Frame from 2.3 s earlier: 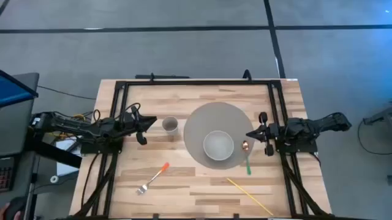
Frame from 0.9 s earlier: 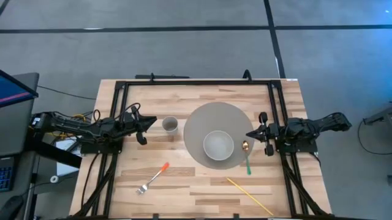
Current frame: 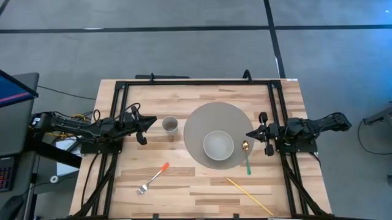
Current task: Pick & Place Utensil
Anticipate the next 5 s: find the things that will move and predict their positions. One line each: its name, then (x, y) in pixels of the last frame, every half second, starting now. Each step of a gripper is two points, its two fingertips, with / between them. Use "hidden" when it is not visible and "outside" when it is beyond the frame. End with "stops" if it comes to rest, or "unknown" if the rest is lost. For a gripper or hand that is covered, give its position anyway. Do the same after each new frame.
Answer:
robot's left gripper: (157, 117)/(157, 119) (157, 117)/(157, 119) (157, 117)/(157, 119) (157, 117)/(157, 119) (157, 117)/(157, 119) (157, 118)/(157, 119) (157, 117)/(158, 120) (158, 117)/(158, 122) (166, 126)/(166, 131) (182, 140)/(181, 145) (172, 131)/(172, 136)
robot's right gripper: (246, 134)/(246, 134) (246, 134)/(246, 134) (246, 134)/(246, 134) (246, 134)/(246, 134) (246, 134)/(246, 134) (246, 134)/(246, 134) (246, 134)/(246, 134) (246, 134)/(246, 134) (246, 134)/(246, 134) (246, 134)/(246, 134) (250, 122)/(250, 122)

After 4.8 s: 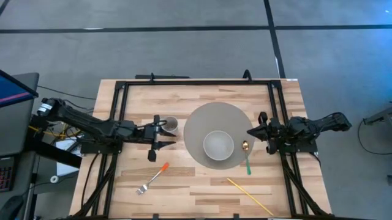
gray bowl: (219, 145) (219, 145) (219, 145) (219, 145) (218, 144) (220, 140) (220, 138) (221, 141) stops
robot's left gripper: (176, 136)/(176, 142) (166, 125)/(167, 130) (158, 107)/(160, 112) stops
robot's right gripper: (247, 131)/(247, 131) (252, 123)/(252, 123) (240, 144)/(238, 137) (220, 164)/(218, 158) (218, 161)/(218, 155) (218, 154)/(218, 153) (218, 149)/(218, 149) (220, 156)/(220, 156) (217, 161)/(216, 154) (237, 162)/(240, 157) (245, 163)/(249, 160)

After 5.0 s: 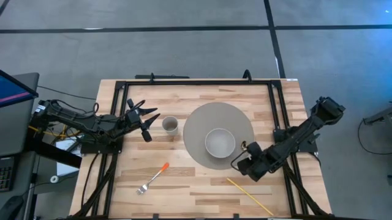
green-handled spoon: (247, 157) (247, 157) (247, 158) (248, 160) (244, 159) (227, 152) (225, 150) stops
robot's left gripper: (158, 109)/(160, 113) (157, 106)/(160, 110) (157, 106)/(160, 110) (157, 105)/(160, 110) (157, 105)/(160, 109) (157, 105)/(160, 109) (157, 105)/(160, 109) (157, 105)/(160, 110) (158, 107)/(160, 112) (166, 132)/(167, 137) (163, 159)/(163, 163)
robot's right gripper: (245, 163)/(249, 160) (244, 163)/(249, 160) (245, 161)/(248, 159) (251, 163)/(251, 163) (240, 160)/(240, 160) (227, 153)/(227, 153) (223, 152)/(224, 152) (220, 151)/(222, 151) (211, 143)/(212, 142) (224, 125)/(225, 123) (228, 127)/(229, 125)

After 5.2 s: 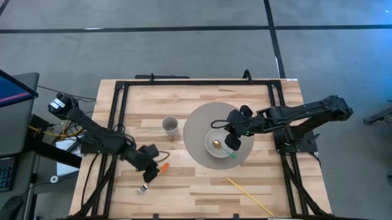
gray bowl: (220, 143) (220, 143) (220, 143) (220, 143) (220, 143) (220, 143) (220, 143) (220, 143) (217, 143) (213, 143) (212, 143)
green-handled spoon: (224, 149) (224, 149) (224, 149) (224, 149) (224, 149) (224, 149) (224, 149) (224, 149) (218, 149) (212, 149) (211, 150)
orange-handled fork: (153, 179) (153, 180) (158, 165) (167, 150) (189, 137) (211, 134) (220, 134) (219, 137) (219, 135) (219, 133) (218, 137)
robot's left gripper: (157, 166)/(159, 171) (154, 172)/(156, 178) (162, 167)/(162, 167) (178, 148)/(178, 148) (197, 137)/(197, 137) (218, 135)/(218, 135) (225, 134)/(225, 134) (224, 137)/(224, 137) (222, 136)/(222, 137) (222, 132)/(222, 132) (221, 133)/(221, 133)
robot's right gripper: (224, 129)/(225, 127) (222, 129)/(222, 127) (222, 132)/(223, 130) (222, 132)/(223, 129) (223, 132)/(224, 129) (239, 119)/(241, 117) (247, 114)/(249, 112) (244, 119)/(246, 118) (237, 127)/(239, 125) (236, 128)/(237, 126) (235, 129)/(236, 128)

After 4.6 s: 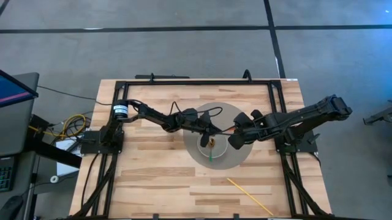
orange-handled fork: (219, 133) (218, 139) (218, 145) stops
gray cup: (170, 126) (170, 126) (170, 126) (170, 126) (170, 126) (170, 126) (169, 126) (185, 113) (205, 108) (219, 112) (227, 115)
robot's left gripper: (222, 132)/(222, 132) (221, 134)/(221, 134) (222, 136)/(222, 136) (220, 135)/(220, 135) (217, 130)/(217, 130) (180, 124)/(180, 127) (169, 127)/(170, 132) (184, 121)/(185, 121) (210, 111)/(210, 112) (226, 116)/(226, 116) (226, 117)/(226, 118)
robot's right gripper: (235, 128)/(237, 126) (234, 129)/(235, 128) (233, 131)/(234, 130) (233, 131)/(234, 130) (233, 133)/(234, 131) (221, 139)/(222, 137) (219, 137)/(220, 134) (219, 136)/(220, 134) (232, 128)/(233, 126) (249, 117)/(251, 116) (245, 124)/(246, 122)

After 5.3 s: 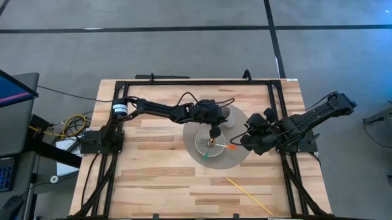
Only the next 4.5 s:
yellow chopstick: (250, 196) (250, 196) (250, 196) (250, 196) (250, 196) (250, 196) (250, 196) (242, 193) (239, 156) (237, 116)
robot's left gripper: (227, 120)/(227, 120) (226, 118)/(227, 122) (224, 115)/(224, 121) (197, 106)/(197, 113) (182, 107)/(182, 114) stops
robot's right gripper: (245, 125)/(246, 123) (244, 125)/(246, 123) (244, 128)/(245, 126) (239, 165)/(240, 163) (243, 187)/(244, 185) (236, 187)/(238, 184) (234, 187)/(235, 185) (226, 182)/(226, 181) (222, 158)/(222, 157) (238, 96)/(238, 96)

